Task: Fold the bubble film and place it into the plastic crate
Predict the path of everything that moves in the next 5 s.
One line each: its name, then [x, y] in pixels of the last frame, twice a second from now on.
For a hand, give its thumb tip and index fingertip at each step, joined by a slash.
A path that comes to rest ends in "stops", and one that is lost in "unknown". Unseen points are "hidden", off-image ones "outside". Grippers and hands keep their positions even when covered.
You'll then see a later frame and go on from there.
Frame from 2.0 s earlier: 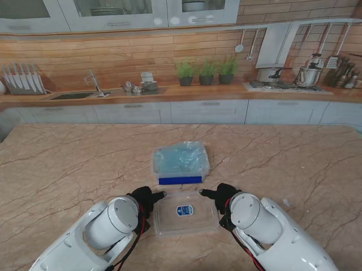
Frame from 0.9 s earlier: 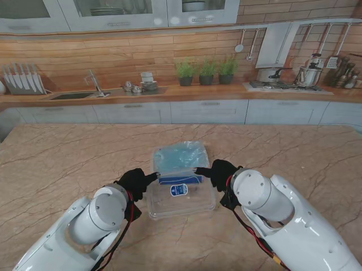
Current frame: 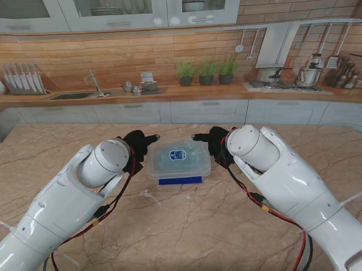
left hand: [159, 137]/[147, 148] [162, 130]/[150, 142] [164, 129]/[152, 141] [161, 133]/[149, 145] [160, 141]/[149, 150] [161, 143]/[149, 153] [161, 144]/[150, 154] [159, 145]/[149, 155] [153, 149]/[144, 160] [151, 158]/[143, 171] [157, 166]/[152, 180]
right hand: [192, 137]/[209, 147] [194, 130]/[210, 142] [196, 134]/[211, 144] [193, 136]/[208, 147] [194, 138]/[208, 149] [195, 141]/[208, 152] [197, 144]/[210, 157] [200, 146]/[211, 159] [202, 140]/[213, 152] [199, 136]/[209, 146] [191, 135]/[200, 143]

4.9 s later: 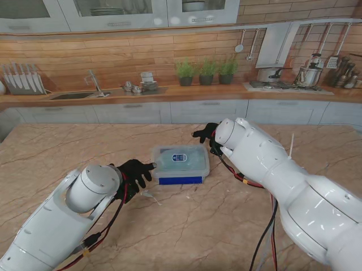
clear plastic lid with blue label: [180, 160] [180, 161] [180, 167] [180, 173] [183, 175] [183, 176] [184, 176] [183, 176] [185, 177] [186, 178] [186, 174]
clear plastic crate with blue latches: [180, 165] [180, 166] [180, 171] [181, 177] [183, 178] [184, 179] [184, 179] [183, 179] [185, 181] [186, 181] [186, 178]
folded blue bubble film: [180, 162] [180, 163] [181, 169] [182, 175] [183, 178] [184, 178] [185, 178] [184, 178] [185, 180] [186, 180] [186, 177]
left hand: [156, 165]/[150, 179] [164, 169]/[160, 185] [168, 172]/[163, 187] [167, 174]/[157, 185] [171, 175]/[161, 184] [173, 176]/[161, 184] [174, 176]/[162, 184] [173, 176]/[161, 185] [174, 176]/[162, 185] [176, 176]/[163, 184] [176, 173]/[162, 179]
right hand: [192, 134]/[201, 142] [187, 139]/[196, 145] [190, 150]/[199, 155] [195, 168]/[206, 172] [199, 181]/[209, 185] [200, 165]/[209, 177] [192, 160]/[207, 171] [191, 160]/[206, 171] [192, 164]/[207, 172] [191, 164]/[207, 168] [193, 159]/[206, 165]

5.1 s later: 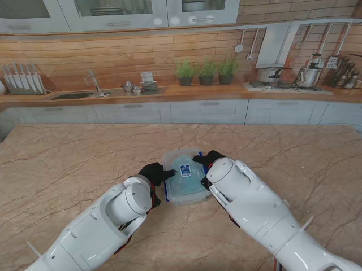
left hand: [176, 172]/[162, 178] [166, 166]/[156, 166] [167, 165]/[159, 177] [169, 165]/[165, 178] [166, 165]/[164, 177] [166, 167]/[163, 176] [167, 166]/[161, 177] [166, 165]/[159, 177] [167, 168]/[160, 177] [175, 174]/[163, 177] [176, 174]/[162, 173]

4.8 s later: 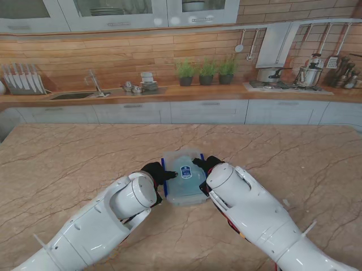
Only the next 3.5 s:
clear plastic lid with blue label: [186, 174] [182, 174] [178, 171] stops
clear plastic crate with blue latches: [186, 178] [182, 178] [178, 174] stops
folded blue bubble film: [186, 177] [182, 177] [178, 173] stops
left hand: [177, 174]/[163, 175] [173, 173]/[159, 171] [171, 166]/[156, 166] [162, 161]/[147, 162] [150, 153]/[136, 157] [151, 154]/[147, 147] [154, 168]/[154, 151] [153, 185]/[154, 156]
right hand: [193, 161]/[208, 167] [188, 160]/[203, 165] [186, 158]/[201, 163] [191, 157]/[203, 164] [204, 152]/[218, 158] [213, 147]/[221, 146] [207, 164]/[209, 146] [204, 185]/[201, 153]

